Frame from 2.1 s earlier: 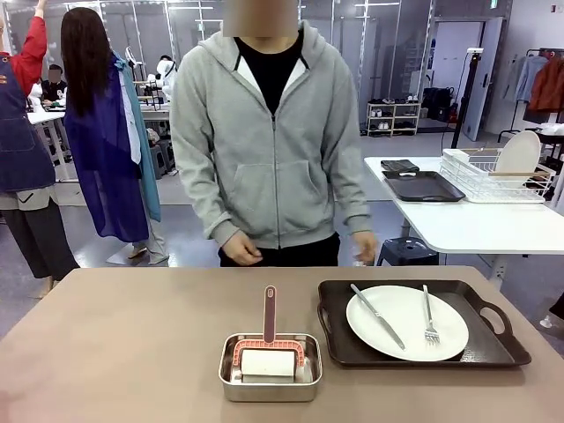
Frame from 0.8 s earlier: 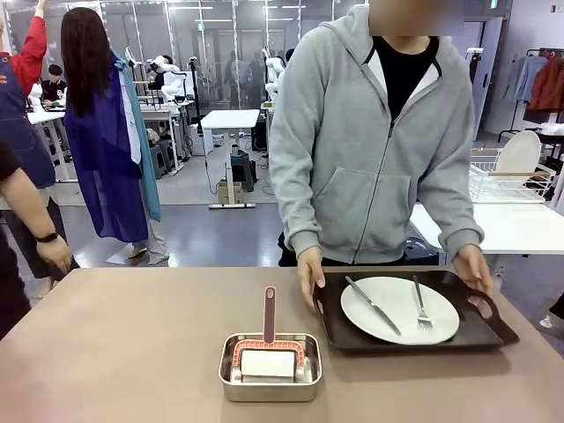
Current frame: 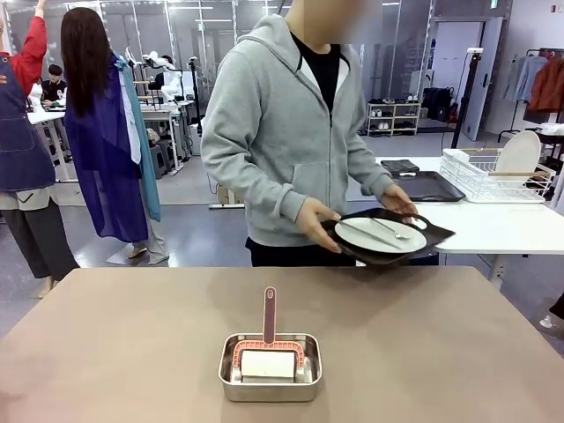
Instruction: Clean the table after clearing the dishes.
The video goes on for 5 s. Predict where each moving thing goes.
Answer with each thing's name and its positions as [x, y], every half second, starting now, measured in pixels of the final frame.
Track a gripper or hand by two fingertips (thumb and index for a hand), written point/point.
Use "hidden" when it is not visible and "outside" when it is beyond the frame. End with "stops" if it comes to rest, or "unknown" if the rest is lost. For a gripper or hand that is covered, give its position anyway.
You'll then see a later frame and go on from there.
black serving tray: [386, 235] [395, 202] [416, 181] [422, 183] [423, 185] [423, 185] [423, 185] [423, 185] [423, 185] hidden hidden
white plate: [380, 234] [399, 200] [415, 178] [420, 180] [422, 183] [422, 183] [422, 183] [422, 183] hidden hidden hidden
silver table knife: [368, 234] [397, 204] [414, 181] [418, 182] [420, 186] [420, 186] [420, 186] hidden hidden hidden [426, 130]
silver fork: [390, 230] [403, 197] [418, 176] [422, 179] [424, 182] [424, 182] [424, 182] hidden hidden hidden [426, 130]
dark gray cloth: [399, 166] [399, 166] [399, 166] hidden hidden [399, 166] hidden hidden hidden hidden [410, 129]
hand on the left: [339, 218]/[340, 248] [386, 192]/[390, 218] [415, 174]/[417, 194] [432, 182]/[433, 194] [436, 185]/[433, 195] [427, 182]/[423, 193] [422, 179]/[418, 187] [422, 177]/[417, 185] outside outside [426, 128]/[429, 131]
hand on the right: [406, 202]/[414, 217] [394, 170]/[398, 183] [397, 153]/[397, 162] outside outside [397, 154]/[400, 160] outside outside outside outside outside
robot's right gripper: outside outside [449, 189]/[440, 167] [372, 224]/[358, 226] [318, 231]/[311, 241] [299, 242]/[297, 254] [303, 241]/[300, 252] [288, 249]/[292, 263] [270, 266]/[275, 275] [263, 291]/[267, 294] [261, 309]/[260, 310]

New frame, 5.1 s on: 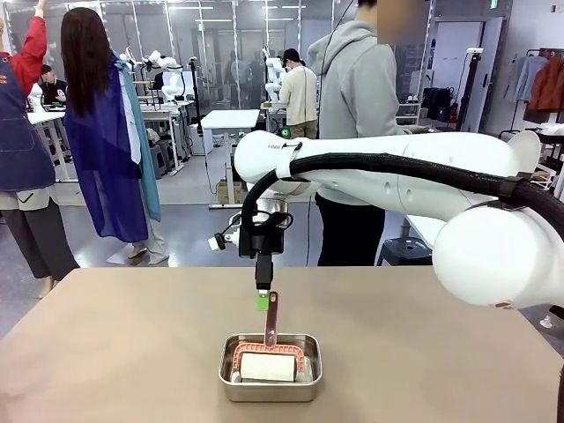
pink lint roller: [269, 349] [269, 350] [269, 350] [269, 350] [269, 351] [271, 343] [292, 322] [324, 313] [355, 316] [379, 318] [370, 315]
silver table knife: [426, 130] [426, 124] [422, 129] [462, 128] [473, 147] hidden [475, 152] stops
silver fork: [426, 130] [425, 126] [422, 130] [461, 130] [474, 149] hidden [478, 152] stops
dark gray cloth: [410, 129] [411, 124] [420, 129] hidden hidden hidden hidden hidden hidden [420, 151] [417, 146]
hand on the left: [426, 128]/[429, 131] [422, 126]/[425, 131] [420, 131]/[421, 137] [459, 130]/[460, 137] [465, 138]/[468, 146] outside [429, 166]/[423, 174] [426, 160]/[422, 168] [422, 149]/[421, 156] [418, 141]/[420, 147] outside
robot's right gripper: [263, 309]/[261, 310] [269, 299]/[267, 304] [271, 308]/[270, 312] [274, 320]/[273, 322] [272, 322]/[272, 323] [272, 319]/[272, 319] [301, 282]/[298, 281] [340, 293]/[333, 288] [386, 307]/[379, 300] [407, 306]/[402, 299] [405, 304]/[400, 297]

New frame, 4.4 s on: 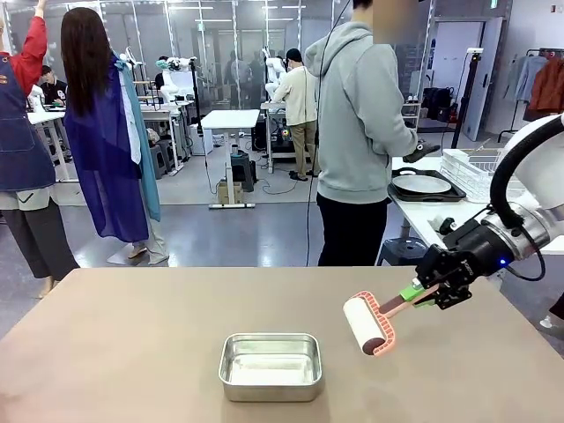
pink lint roller: [381, 318] [372, 316] [362, 313] [369, 315] [385, 320] [401, 325] [437, 328] [477, 328] [501, 310] [505, 283] [505, 282]
white plate: [422, 183] [422, 183] [422, 183] [422, 183] [422, 183] [422, 183] [421, 181] [420, 170] [422, 160] [426, 161] [425, 157]
hand on the left: [418, 141]/[420, 147] outside outside outside outside [438, 179]/[433, 191] [435, 179]/[430, 190] [428, 169]/[425, 177] [422, 157]/[423, 165] [427, 156]/[426, 165] [424, 152]/[423, 161]
robot's right gripper: [409, 305]/[403, 298] [405, 306]/[400, 299] [392, 297]/[387, 290] [375, 314]/[370, 307] [381, 321]/[375, 315] [414, 320]/[408, 313] [462, 320]/[455, 314] [501, 319]/[493, 314] [528, 304]/[518, 299] [533, 260]/[523, 255] [534, 268]/[523, 263]

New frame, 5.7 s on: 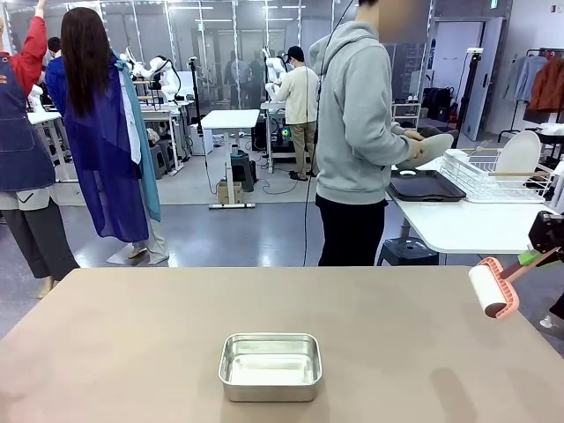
pink lint roller: [504, 282] [430, 239] [355, 196] [291, 248] [281, 257] [280, 280] [270, 298] [270, 320] [274, 334] [277, 337] [277, 338]
white plate: [425, 152] [465, 153] [506, 154] [504, 161] stops
dark gray cloth: [435, 138] [418, 145] [401, 151] [395, 149] [403, 149] [403, 162] [402, 166] [402, 166] [402, 166] hidden hidden
hand on the left: [420, 145]/[420, 156] [467, 139]/[467, 151] [513, 133]/[514, 146] [518, 136]/[523, 147] [458, 177]/[458, 188] [371, 210]/[377, 216] [365, 215]/[372, 218] [361, 214]/[369, 216] [340, 215]/[348, 218] [278, 223]/[279, 228] [234, 228]/[229, 236]
hand on the right: [415, 133]/[424, 138] outside outside outside [396, 141]/[402, 145] [389, 157]/[396, 160] [386, 164]/[391, 167] outside outside [344, 209]/[345, 216] [322, 226]/[322, 234]
robot's right gripper: [533, 267]/[523, 262] [521, 235]/[511, 232] [384, 165]/[377, 169] [293, 222]/[290, 229] [288, 232]/[286, 239] [289, 251]/[286, 257] [272, 269]/[269, 275] [266, 297]/[265, 302] [275, 304]/[275, 310] [279, 307]/[278, 315] [281, 300]/[281, 315]

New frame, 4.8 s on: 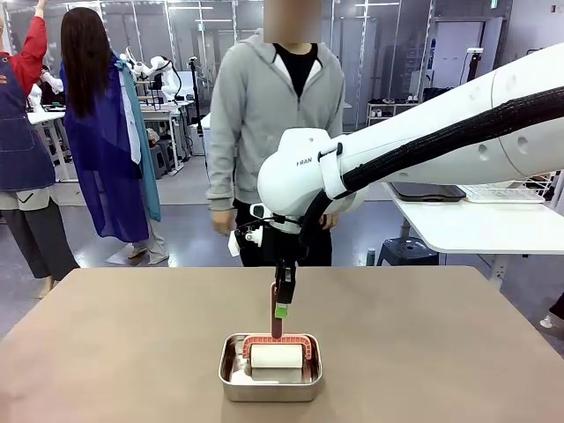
hand on the left: [232, 228]/[227, 235] [236, 228]/[232, 236] [241, 231]/[239, 240] [240, 240]/[236, 249] [223, 248]/[220, 257] [218, 251]/[215, 260] [226, 252]/[222, 262] stops
hand on the right: [323, 222]/[323, 229] [320, 232]/[321, 240] [330, 244]/[330, 253] [333, 250]/[334, 259] [316, 254]/[318, 263] [311, 255]/[313, 264] [317, 254]/[319, 263] stops
robot's right gripper: [280, 297]/[280, 316] [282, 293]/[283, 313] [283, 289]/[284, 310] [283, 290]/[284, 311] [283, 290]/[284, 311] [315, 254]/[306, 262] [381, 265]/[368, 250] [398, 288]/[396, 274] [401, 285]/[397, 269] [483, 272]/[496, 244] [533, 285]/[544, 255]

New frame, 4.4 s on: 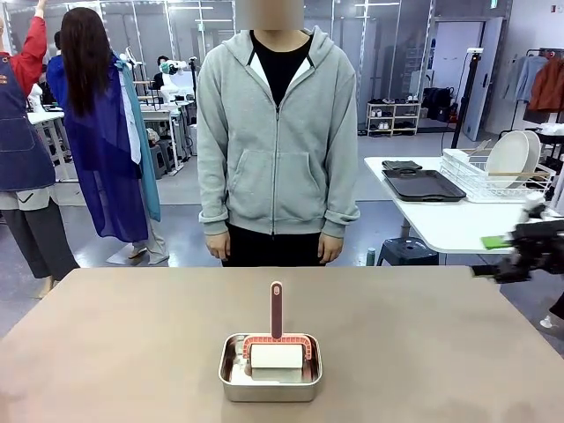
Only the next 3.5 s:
robot's right gripper: [465, 272]/[475, 245] [529, 285]/[539, 255] [541, 283]/[552, 252] stops

